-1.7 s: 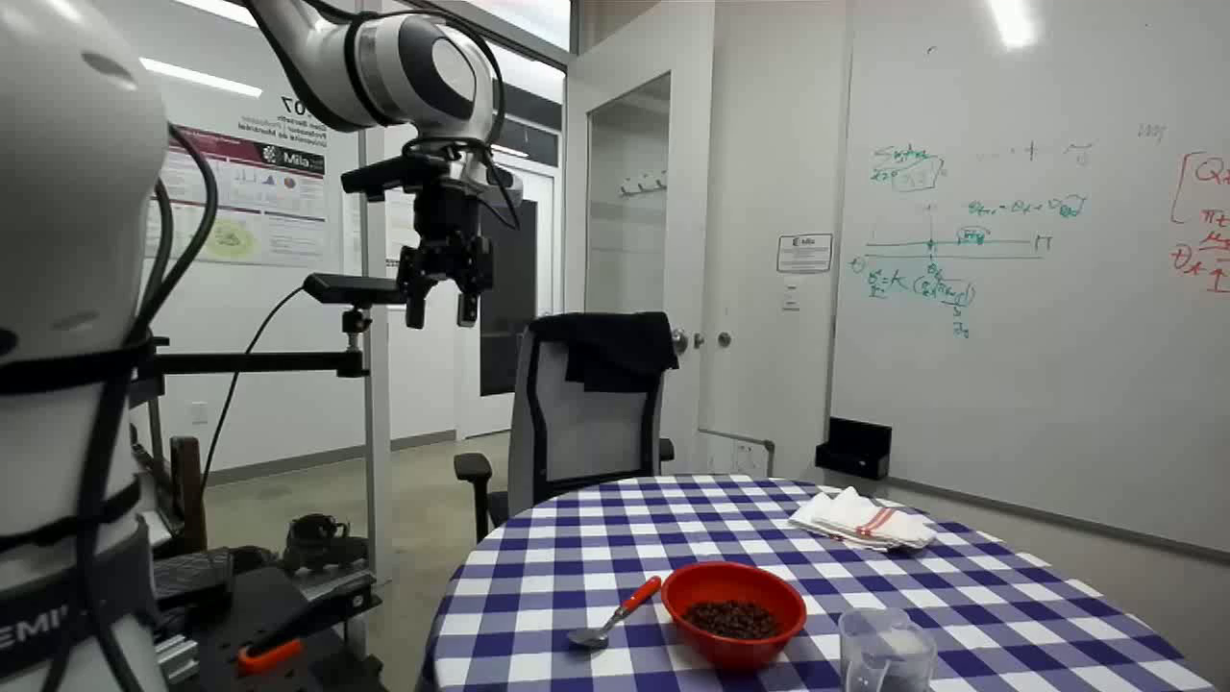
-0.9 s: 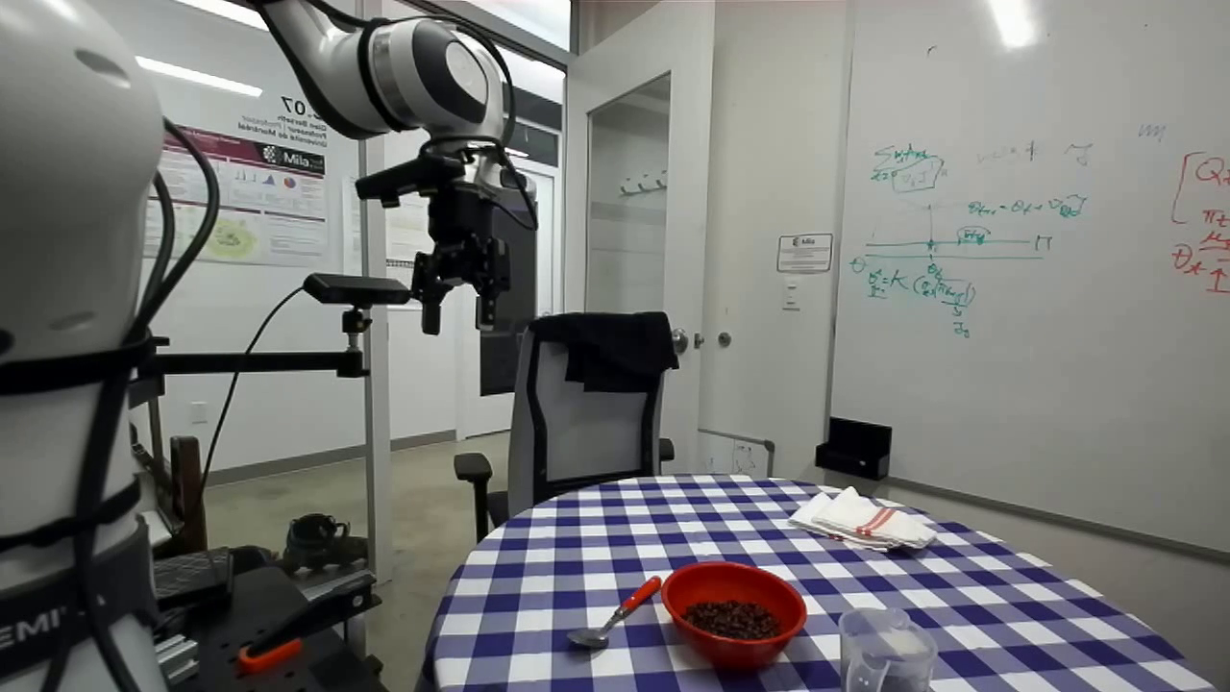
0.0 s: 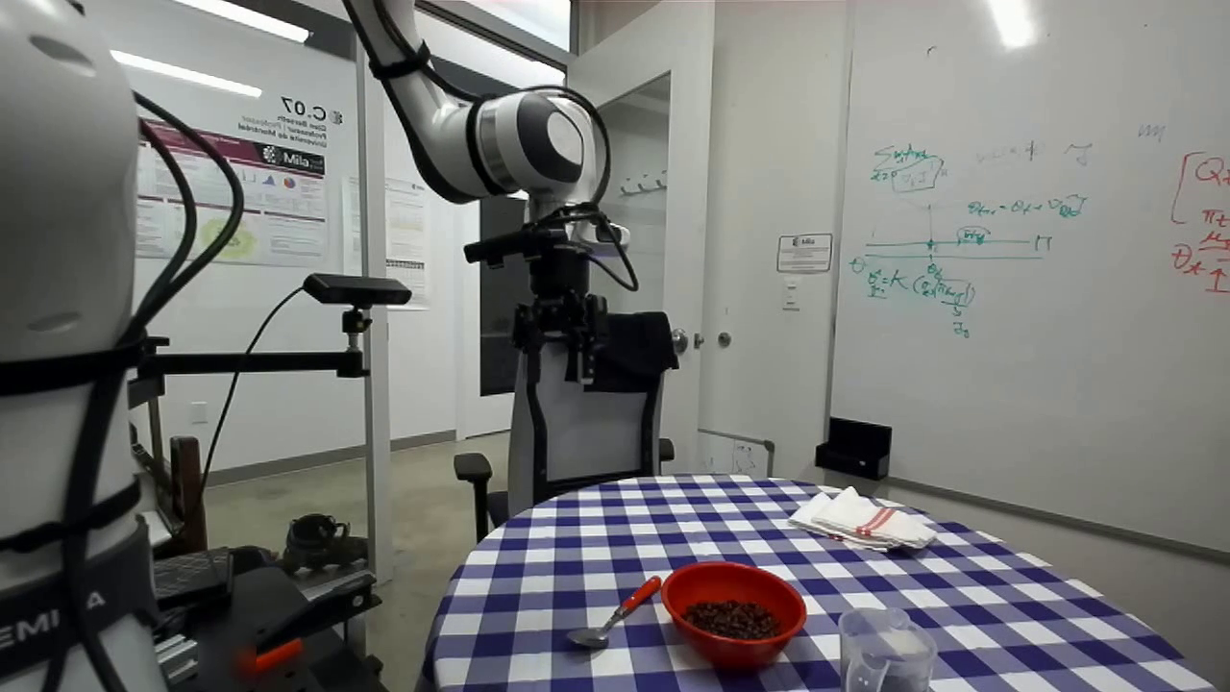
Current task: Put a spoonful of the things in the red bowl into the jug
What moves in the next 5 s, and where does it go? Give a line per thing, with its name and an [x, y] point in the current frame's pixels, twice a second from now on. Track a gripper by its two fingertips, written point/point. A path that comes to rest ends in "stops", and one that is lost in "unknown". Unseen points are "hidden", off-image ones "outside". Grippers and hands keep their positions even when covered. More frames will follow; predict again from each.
gripper: [585, 383]/[537, 382] [622, 439]/[573, 434] [657, 476]/[608, 467] [665, 507]/[616, 495] [665, 545]/[616, 529] [677, 568]/[628, 549] [682, 583]/[635, 561] [673, 591]/[628, 568] [662, 587]/[641, 576] stops

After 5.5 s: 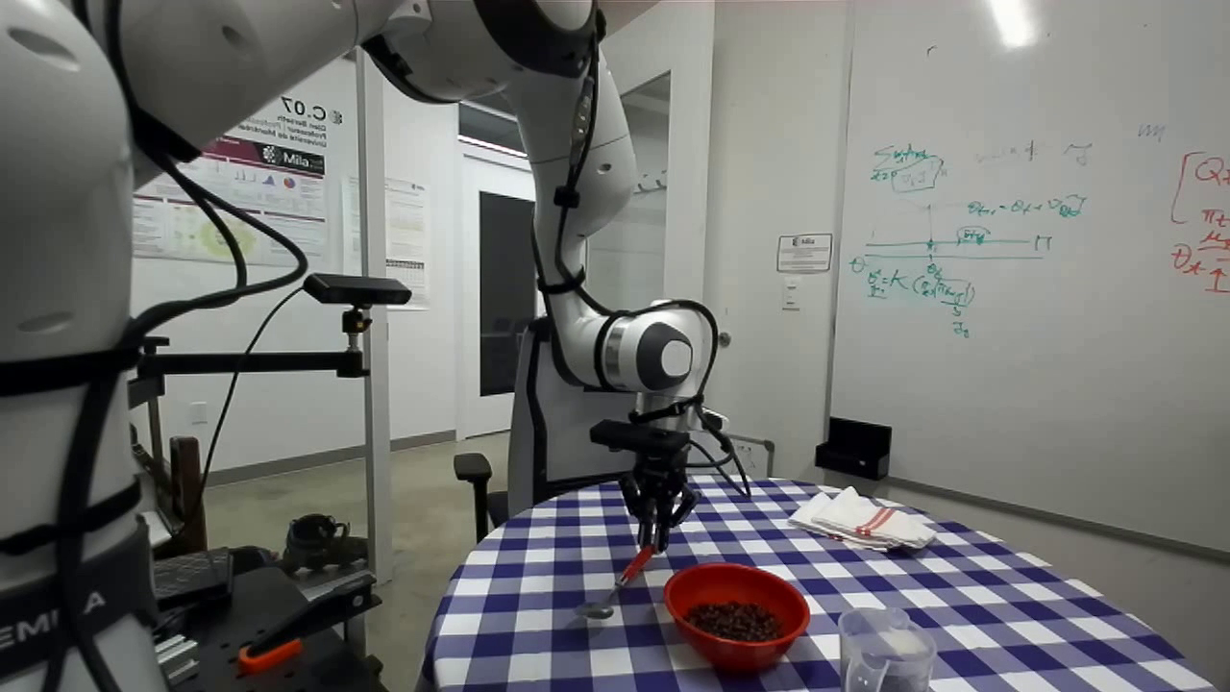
metal spoon with red handle: [619, 586] [635, 538] [652, 490] [679, 489] [700, 499] [703, 524] [700, 545] [700, 550] [701, 555] stops
gripper: [659, 553]/[647, 549] [648, 506]/[637, 504] [664, 460]/[652, 459] [686, 442]/[673, 442] [691, 454]/[678, 453] [691, 469]/[678, 468] [685, 491]/[673, 490] [685, 492]/[673, 491] [695, 495]/[683, 493] [698, 506]/[686, 502] [692, 498]/[681, 493]

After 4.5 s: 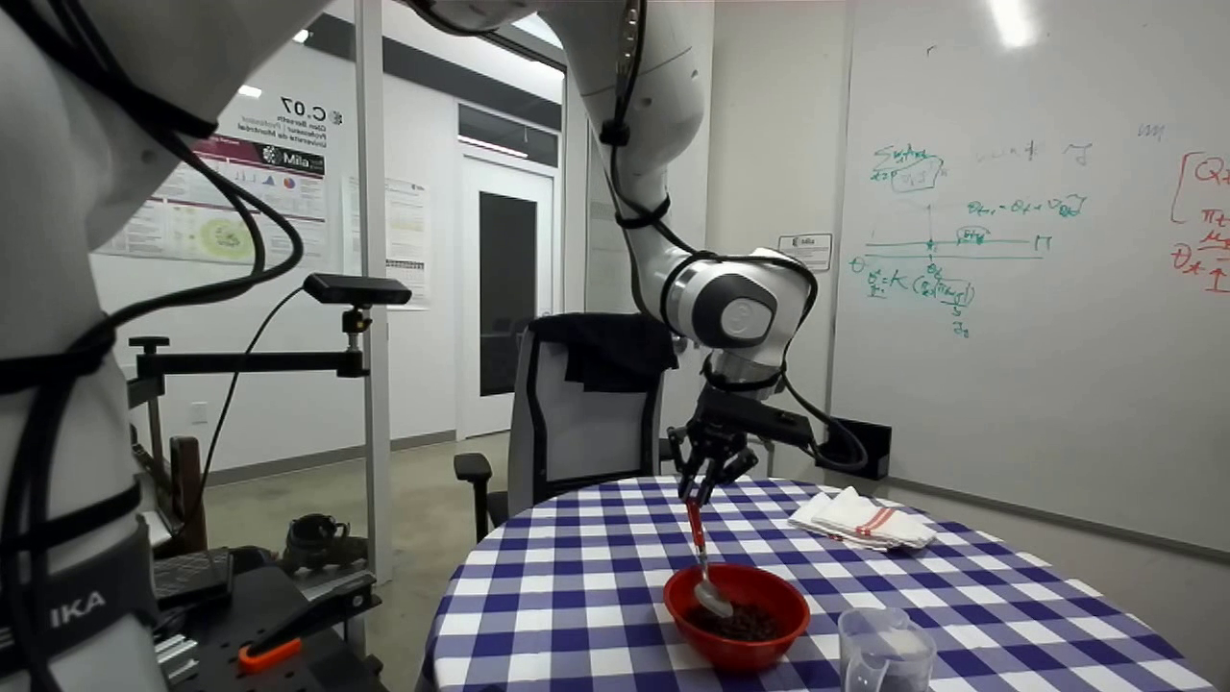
metal spoon with red handle: [703, 561] [707, 558] [712, 557] [717, 568] [727, 576] [746, 576] [764, 580] [777, 582] stops
red bowl: [736, 617] [736, 617] [736, 617] [736, 617] [734, 613] [741, 607] [759, 607] [773, 609] stops
small portion of dark beans: [736, 625] [736, 625] [736, 625] [738, 627] [745, 627] [760, 624] [779, 622] [792, 621] stops
gripper: [697, 506]/[685, 503] [693, 497]/[682, 492] [710, 493]/[698, 489] [713, 503]/[702, 498] [726, 517]/[714, 513] [741, 528]/[729, 525] [757, 532]/[744, 530] [769, 537]/[756, 536] [769, 539]/[755, 538] [771, 531]/[758, 530] [776, 518]/[763, 517]

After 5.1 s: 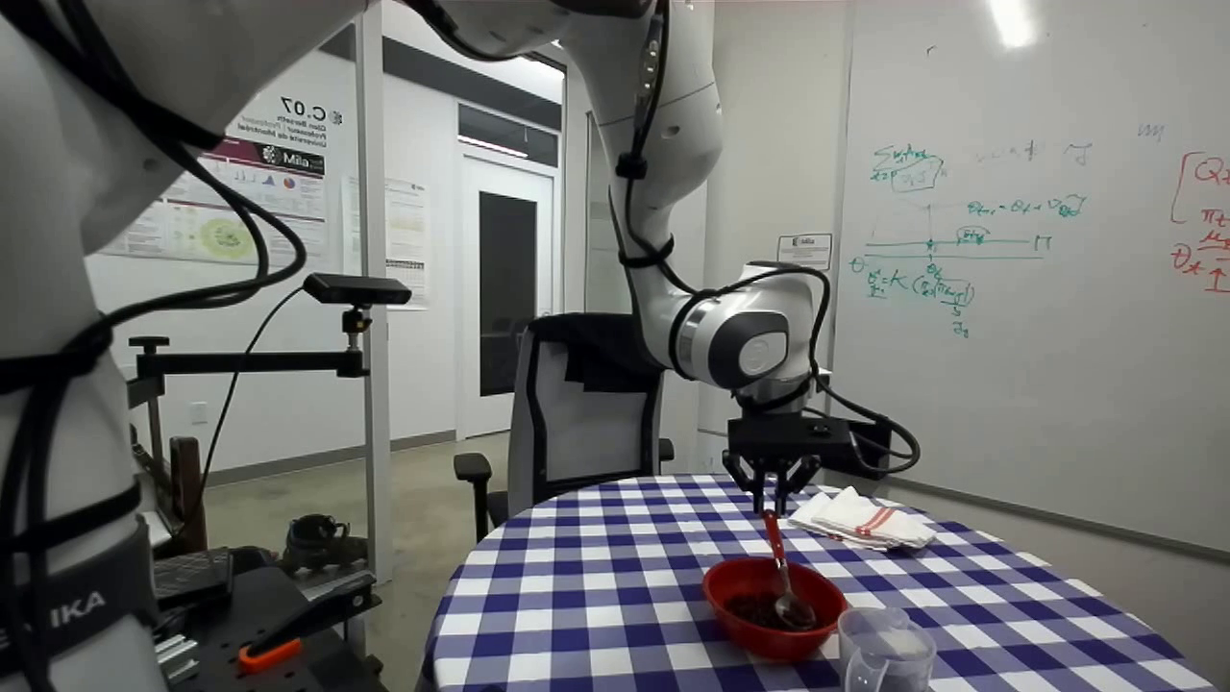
metal spoon with red handle: [784, 573] [777, 560] [784, 538] [809, 526] [833, 524] [848, 528] [865, 521] [879, 530] [885, 536] [891, 537] [900, 526]
small portion of dark beans: [799, 617] [791, 600] [799, 573] [826, 560] [848, 558] [862, 566] [873, 561] [883, 578] [886, 589] [891, 594] [900, 589]
gripper: [775, 515]/[762, 515] [764, 505]/[751, 505] [771, 489]/[758, 489] [794, 480]/[780, 480] [821, 476]/[807, 476] [843, 477]/[827, 475] [864, 463]/[848, 461] [885, 467]/[868, 464] [894, 472]/[877, 468] [908, 470]/[890, 465] [918, 451]/[899, 447]

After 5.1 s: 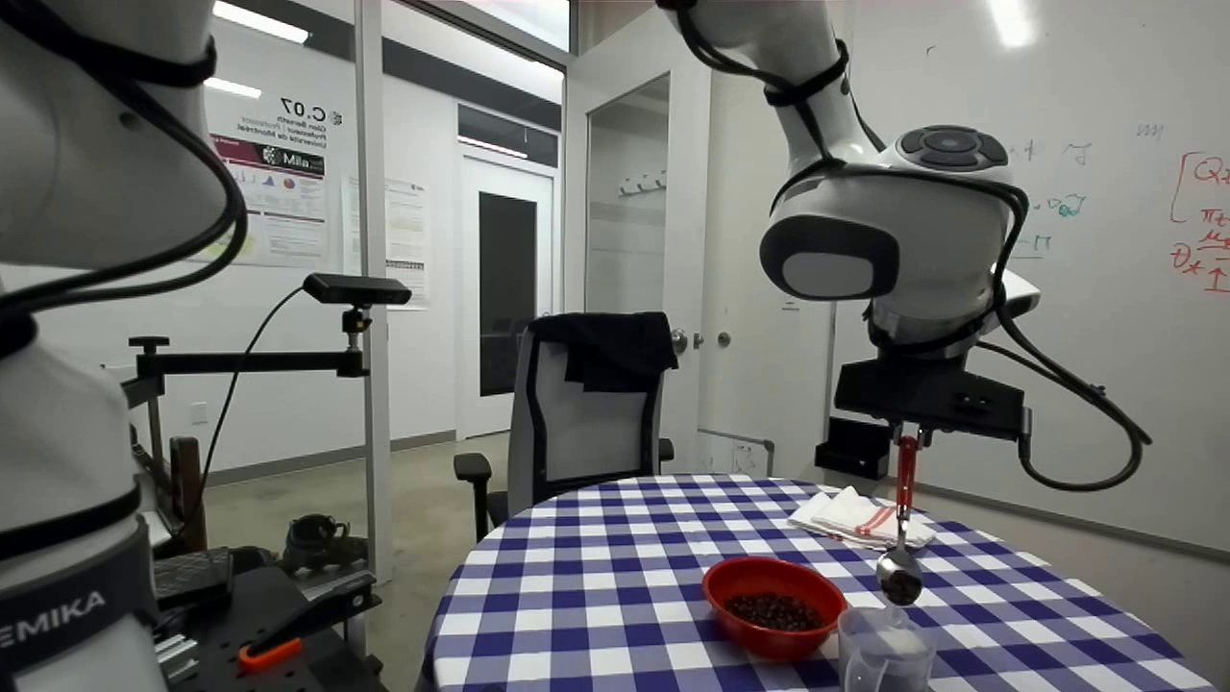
metal spoon with red handle: [901, 525] [899, 515] [899, 511] [899, 510] [896, 512] [894, 512] [898, 510] [903, 508] [904, 505] [901, 505] [873, 497]
gripper: [917, 447]/[899, 443] [916, 431]/[898, 428] [919, 426]/[900, 422] [916, 420]/[898, 417] [917, 421]/[898, 418] [908, 423]/[890, 420] [914, 418]/[895, 415] [921, 412]/[902, 409] [921, 404]/[902, 401] [924, 403]/[905, 399] [886, 409]/[869, 407]

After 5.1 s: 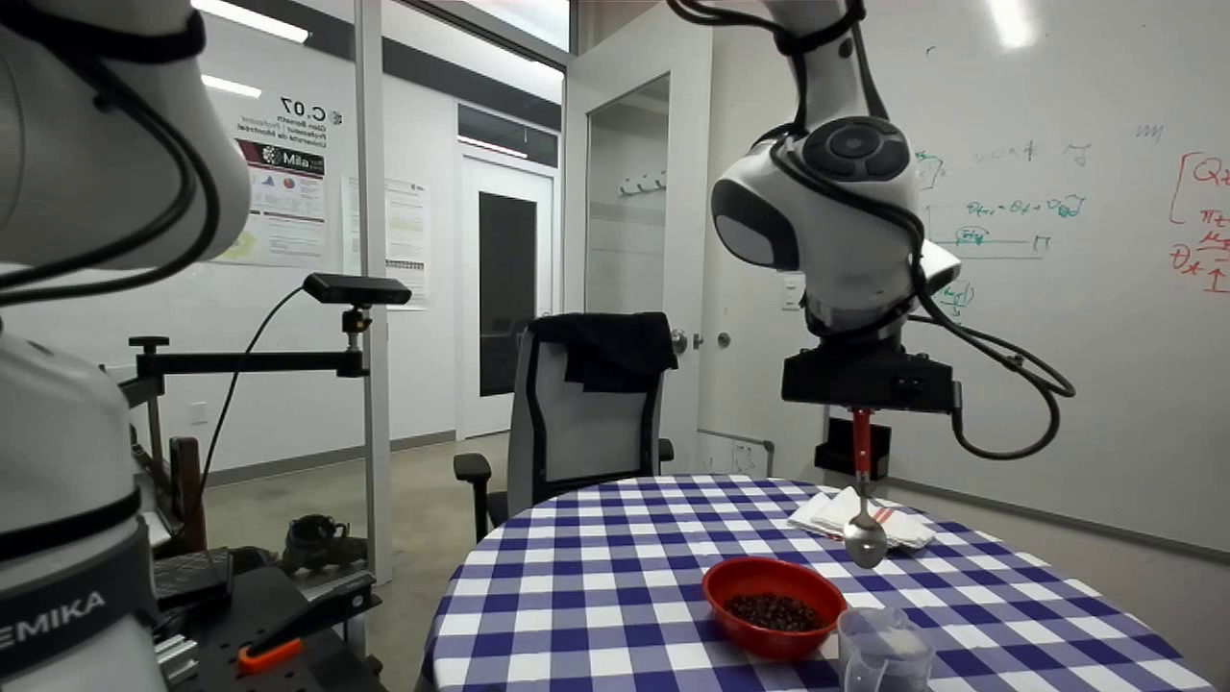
metal spoon with red handle: [863, 494] [803, 530] [788, 573] [775, 523] [748, 462] [713, 469] [686, 493] [680, 527] [680, 551] [680, 568] [676, 579]
gripper: [871, 410]/[854, 409] [813, 453]/[797, 452] [796, 504]/[781, 503] [788, 471]/[773, 471] [767, 420]/[754, 420] [739, 440]/[727, 439] [718, 469]/[707, 467] [715, 511]/[704, 508] [716, 531]/[705, 527] [719, 545]/[708, 541] [720, 557]/[709, 553]

